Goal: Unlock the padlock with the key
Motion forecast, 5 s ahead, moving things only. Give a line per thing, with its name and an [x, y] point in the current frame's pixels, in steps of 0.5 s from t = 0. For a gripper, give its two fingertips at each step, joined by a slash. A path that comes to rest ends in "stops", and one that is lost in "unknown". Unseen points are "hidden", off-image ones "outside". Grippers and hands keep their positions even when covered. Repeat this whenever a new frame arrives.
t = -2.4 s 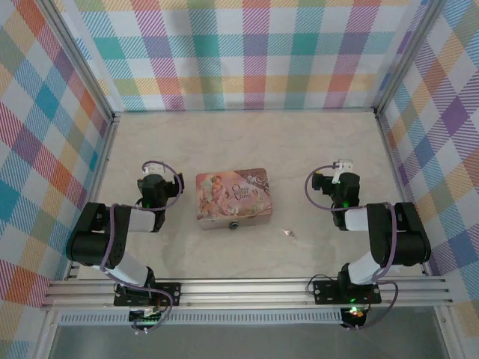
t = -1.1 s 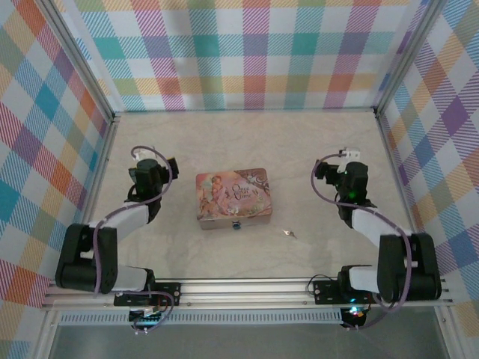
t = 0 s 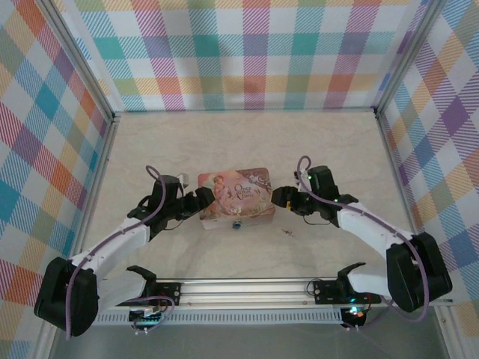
pink illustrated tin box: [237, 198] [243, 188] [249, 179] [253, 175] stops
small metal padlock: [237, 224] [242, 213] [249, 203] [254, 199] stops
robot's left gripper: [199, 205]/[213, 197] [208, 199]/[223, 190] [218, 179]/[233, 171] [219, 180]/[236, 171] [209, 181]/[228, 173] [213, 207]/[231, 202] [221, 221]/[240, 218] [221, 224]/[240, 220] stops
robot's right gripper: [271, 198]/[283, 203] [268, 198]/[278, 202] [273, 184]/[285, 188] [274, 180]/[288, 186] [281, 180]/[295, 185] [292, 208]/[303, 210] [290, 231]/[299, 232] [287, 234]/[297, 235] [286, 235]/[296, 234] [285, 236]/[296, 234] [281, 228]/[292, 226]

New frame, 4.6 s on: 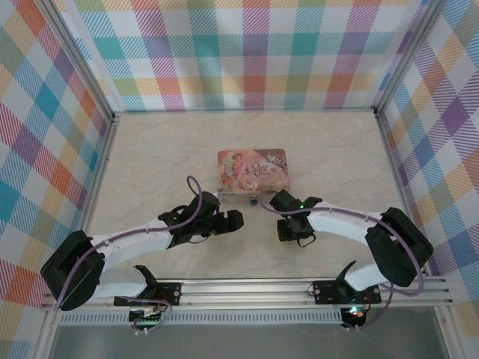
robot's left gripper: [222, 225]/[241, 221] [222, 225]/[241, 221] [222, 225]/[241, 221] [222, 226]/[241, 221] [221, 226]/[241, 221] [222, 226]/[241, 221] [221, 226]/[240, 221] [222, 215]/[241, 210] [247, 194]/[259, 190] [258, 190]/[265, 187] [261, 189]/[265, 186]
robot's right gripper: [284, 234]/[295, 233] [281, 229]/[292, 227] [283, 231]/[292, 229] [285, 231]/[286, 230] [282, 230]/[291, 229] [286, 235]/[291, 234] [282, 232]/[282, 232] [277, 209]/[278, 209] [276, 196]/[276, 196] [272, 190]/[272, 190] [270, 192]/[270, 191]

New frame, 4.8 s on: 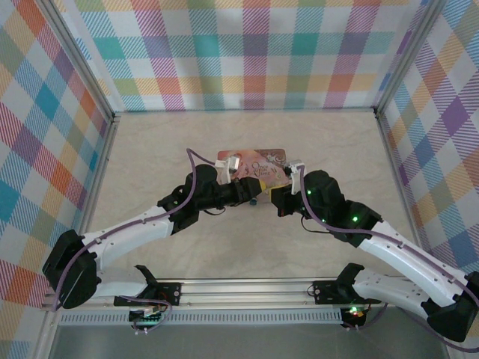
small silver keys: [268, 191] [267, 192] [266, 192] [264, 191] [263, 191] [263, 191] [263, 193] [263, 197] [263, 197] [265, 202] [266, 215]
robot's left gripper: [260, 190]/[265, 187] [263, 187]/[264, 187] [261, 189]/[268, 185] [259, 189]/[264, 189] [259, 188]/[263, 191] [260, 190]/[264, 194] [262, 197]/[265, 202] [262, 200]/[263, 201] [262, 202]/[262, 202] [261, 199]/[261, 199] [261, 213]/[261, 214]
robot's right gripper: [270, 191]/[271, 191] [269, 192]/[269, 192] [268, 192]/[269, 192] [265, 189]/[266, 189] [262, 188]/[262, 188] [264, 188]/[264, 188] [264, 182]/[265, 182] [262, 184]/[262, 184] [264, 186]/[264, 186] [269, 192]/[276, 191] [272, 193]/[278, 191]

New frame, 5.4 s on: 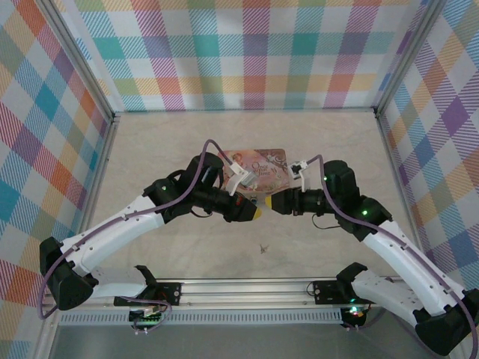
small silver keys: [263, 249] [263, 249] [263, 249] hidden hidden hidden [266, 211] [266, 206] [266, 201] [265, 198] [263, 197]
robot's left gripper: [260, 214]/[260, 215] [232, 221]/[244, 224] [217, 225]/[233, 225] [215, 228]/[231, 227] [214, 228]/[230, 226] [213, 224]/[229, 222] [233, 195]/[242, 193] [253, 188]/[257, 188] [262, 194]/[264, 194] [264, 196]/[265, 197] [261, 195]/[261, 195]
robot's right gripper: [266, 200]/[272, 198] [273, 228]/[280, 228] [265, 249]/[276, 249] [259, 248]/[267, 249] [259, 247]/[260, 247] [262, 232]/[262, 232] [272, 210]/[272, 210] [268, 207]/[268, 207] [268, 202]/[268, 202] [268, 200]/[268, 200] [271, 201]/[277, 196]

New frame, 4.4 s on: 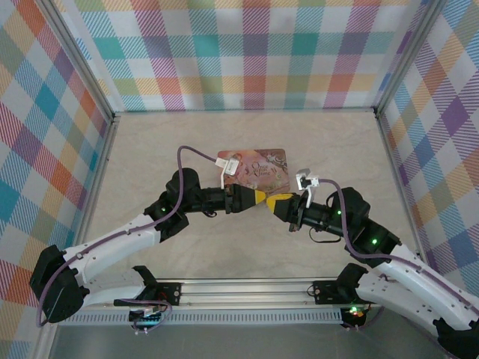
small silver keys: [266, 198] [264, 198] [261, 197] [260, 196] [259, 195] [253, 187] hidden hidden hidden hidden [254, 158]
robot's left gripper: [264, 196]/[265, 197] [263, 196]/[263, 196] [260, 192]/[260, 192] [261, 190]/[261, 190] [261, 189]/[261, 189] [247, 186]/[254, 186] [227, 174]/[239, 168] [244, 166]/[256, 156] [251, 161]/[255, 157] [254, 158]/[254, 158] [250, 157]/[251, 157]
robot's right gripper: [268, 200]/[268, 200] [268, 201]/[274, 196] [266, 200]/[271, 196] [261, 198]/[264, 194] [261, 194]/[261, 194] [268, 187]/[268, 186] [272, 168]/[272, 167] [257, 163]/[258, 163] [257, 163]/[257, 163] [254, 164]/[255, 164] [264, 174]/[277, 164]

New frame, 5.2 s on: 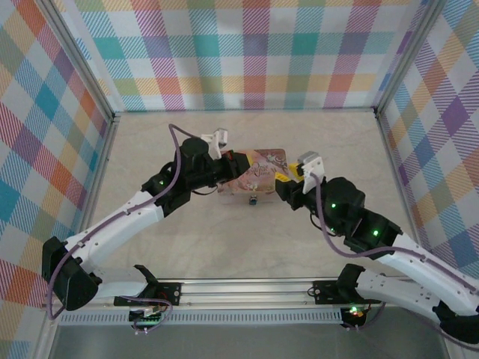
small silver keys: [254, 161] [258, 172] [263, 174] [262, 174] [262, 173] [261, 172] [261, 172] [261, 172] [261, 172] [261, 173] [265, 178]
robot's left gripper: [251, 160]/[251, 160] [255, 170]/[255, 170] [261, 171]/[261, 171] [262, 169]/[262, 169] [261, 168]/[262, 168] [262, 168]/[262, 168] [261, 167]/[261, 167] [262, 166]/[262, 166] [261, 168]/[262, 168] [260, 168]/[260, 168] [243, 171]/[251, 170]
robot's right gripper: [276, 173]/[288, 167] [262, 184]/[268, 182] [266, 176]/[267, 174] [263, 176]/[263, 175] [262, 174]/[262, 174] [261, 174]/[261, 173] [261, 172]/[261, 172] [261, 172]/[262, 172] [262, 173]/[262, 173] [261, 173]/[261, 173] [270, 181]/[270, 181]

